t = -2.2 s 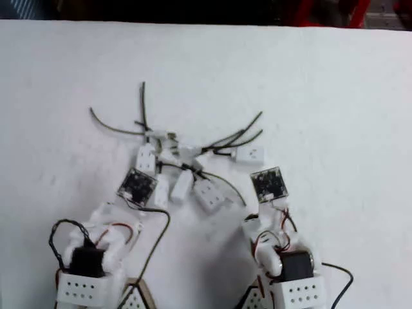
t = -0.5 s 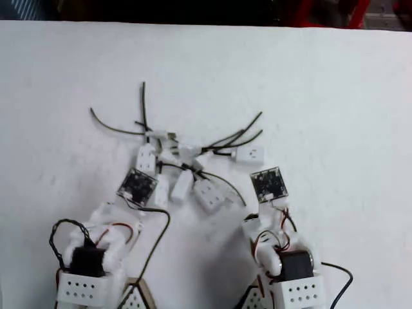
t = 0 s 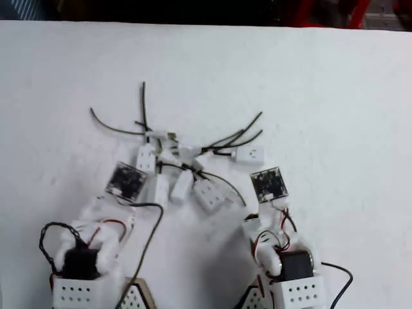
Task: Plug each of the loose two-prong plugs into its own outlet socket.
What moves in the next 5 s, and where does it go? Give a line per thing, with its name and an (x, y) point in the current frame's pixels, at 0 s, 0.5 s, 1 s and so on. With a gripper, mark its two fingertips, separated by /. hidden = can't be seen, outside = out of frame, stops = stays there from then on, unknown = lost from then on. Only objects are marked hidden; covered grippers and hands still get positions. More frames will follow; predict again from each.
white two-prong plug with black cord: (221, 198) (221, 198) (221, 198) (221, 198) hidden hidden hidden hidden hidden (240, 205) (238, 214)
white outlet socket with black cord: (208, 195) (208, 195) (208, 195) (208, 195) (205, 196) (203, 197) (201, 199) (199, 200) (197, 202) stops
white two-prong plug with black cord: (169, 156) (169, 156) (169, 156) (169, 156) (169, 156) (169, 156) (169, 156) (169, 156) (170, 155) (178, 149) (176, 149)
left gripper: (122, 192)/(127, 194) (111, 189)/(116, 190) (88, 187)/(93, 187) stops
right gripper: (252, 213)/(259, 210) (254, 212)/(261, 208) (256, 202)/(263, 197) (229, 189)/(240, 179) (222, 193)/(235, 182) (215, 197)/(230, 184) (209, 201)/(226, 187) (208, 203)/(223, 190) (215, 200)/(225, 191) (243, 187)/(255, 176) (242, 192)/(259, 179)

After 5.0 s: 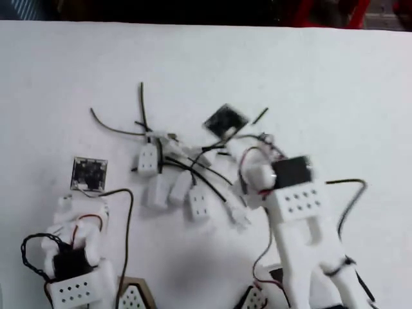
white two-prong plug with black cord: (238, 214) hidden hidden hidden hidden hidden hidden hidden hidden (259, 195) (260, 199)
right gripper: (242, 192)/(259, 179) (226, 214)/(243, 200) (227, 218)/(245, 203) (229, 214)/(238, 206) (248, 202)/(258, 195) (262, 192)/(271, 185) (266, 183)/(275, 176) (267, 178)/(277, 171) (259, 188)/(269, 182) (254, 196)/(265, 191) (255, 200)/(265, 195)

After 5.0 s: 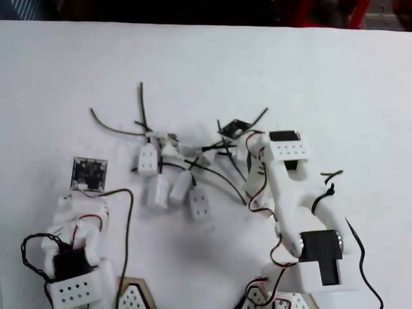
white outlet socket with black cord: (159, 191) (159, 191) (159, 191) (159, 191) (159, 191) (159, 191) (159, 191) (159, 191) (159, 191) (150, 189) (136, 186)
white outlet socket with black cord: (148, 160) (148, 160) (148, 160) (148, 160) (148, 160) (148, 160) (148, 160) (148, 160) (148, 160) (144, 158) (138, 154)
left gripper: (88, 186)/(93, 187) (88, 186)/(93, 187) (88, 186)/(93, 187) (88, 186)/(93, 187) (82, 171)/(97, 169) (100, 156)/(125, 156) (127, 150)/(157, 157) (120, 153)/(150, 159) (132, 161)/(156, 175) (133, 165)/(152, 182) (127, 166)/(141, 183)
right gripper: (255, 200)/(265, 195) (255, 201)/(265, 196) (256, 201)/(266, 196) (258, 185)/(268, 180) (229, 176)/(238, 168) (189, 183)/(198, 175) (166, 188)/(175, 180) (178, 181)/(187, 173) (215, 163)/(225, 156) (230, 156)/(240, 150) (230, 156)/(240, 151)

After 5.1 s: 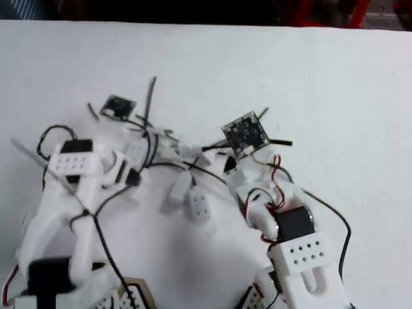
white outlet socket with black cord: (133, 185) hidden hidden hidden hidden hidden (152, 190) (152, 190) hidden hidden hidden
white two-prong plug with black cord: (156, 131) (156, 131) (158, 132) (163, 137) (166, 131) stops
white two-prong plug with black cord: (169, 153) (169, 153) (169, 153) hidden (192, 147) stops
white two-prong plug with black cord: (207, 156) (207, 156) (207, 156) (214, 155) (218, 153) (218, 153) hidden (218, 153) stops
left gripper: (126, 167)/(138, 183) (139, 173)/(155, 192) (137, 175)/(149, 192) (157, 179)/(167, 194) (162, 175)/(170, 189) (156, 174)/(165, 188) (123, 175)/(135, 185) (93, 175)/(107, 181) (81, 176)/(96, 181) (77, 176)/(91, 181) (77, 176)/(91, 181)
right gripper: (230, 156)/(240, 151) (227, 157)/(238, 152) (227, 157)/(238, 152) (227, 159)/(238, 154) (227, 159)/(238, 154) (227, 159)/(238, 154) (207, 169)/(217, 163) (159, 188)/(168, 180) (145, 191)/(154, 183) (144, 185)/(153, 178) (140, 185)/(149, 178)

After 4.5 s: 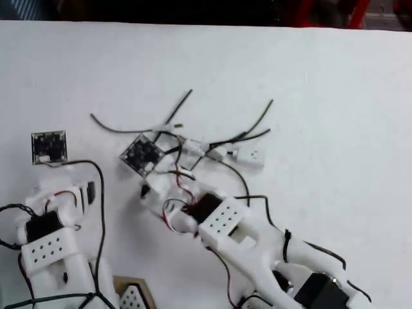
right gripper: (144, 185)/(153, 178) (140, 185)/(149, 178) (144, 185)/(154, 178) (149, 188)/(160, 181) (150, 191)/(161, 184) (149, 193)/(160, 185) (148, 194)/(159, 186) (148, 195)/(159, 187) (145, 194)/(156, 186) (145, 190)/(155, 183) (145, 188)/(154, 180)

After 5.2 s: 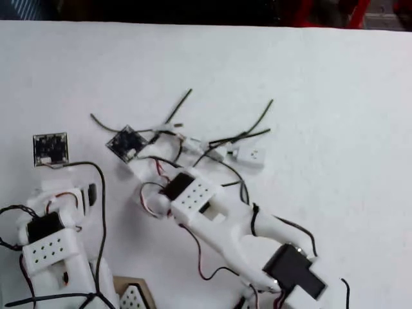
white two-prong plug with black cord: hidden hidden hidden (170, 131) (227, 84) (238, 79) hidden hidden hidden hidden hidden
white outlet socket with black cord: (147, 187) (146, 181) (146, 174) (162, 137) (217, 88) (226, 94) (219, 107) (218, 110) (218, 113) (217, 115) hidden
white two-prong plug with black cord: (192, 147) (192, 146) (191, 146) hidden (191, 144) (191, 144) (191, 144) (191, 144) (191, 144) (190, 143) (187, 138)
right gripper: (144, 187)/(154, 180) (143, 181)/(153, 173) (143, 175)/(153, 167) (160, 138)/(173, 131) (214, 87)/(229, 83) (224, 90)/(238, 86) (220, 108)/(234, 103) (217, 114)/(231, 109) (215, 120)/(228, 115) (213, 125)/(227, 120) (213, 129)/(227, 124)

